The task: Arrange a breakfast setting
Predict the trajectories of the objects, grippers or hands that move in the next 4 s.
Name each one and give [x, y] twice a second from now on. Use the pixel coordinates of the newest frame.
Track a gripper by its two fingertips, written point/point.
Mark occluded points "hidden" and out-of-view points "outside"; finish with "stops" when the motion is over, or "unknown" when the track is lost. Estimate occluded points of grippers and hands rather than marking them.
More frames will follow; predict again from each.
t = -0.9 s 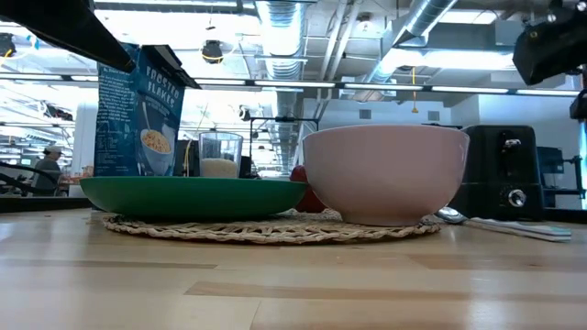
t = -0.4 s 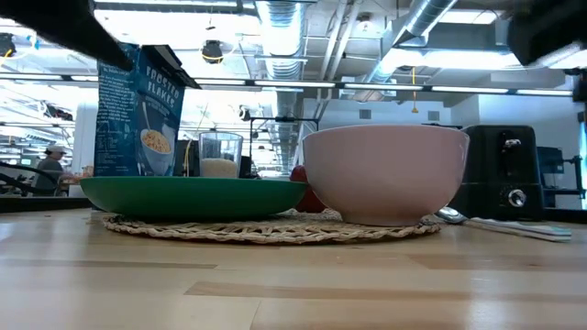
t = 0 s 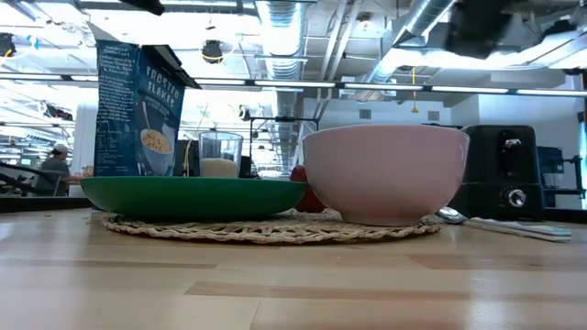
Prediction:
robot's left gripper: [161, 14]/[155, 12] [174, 14]/[174, 14] [160, 55]/[160, 55] [151, 72]/[151, 72] stops
robot's right gripper: [470, 32]/[461, 53] [379, 23]/[379, 24] [419, 29]/[417, 34] [451, 61]/[448, 65] [454, 93]/[453, 96] stops

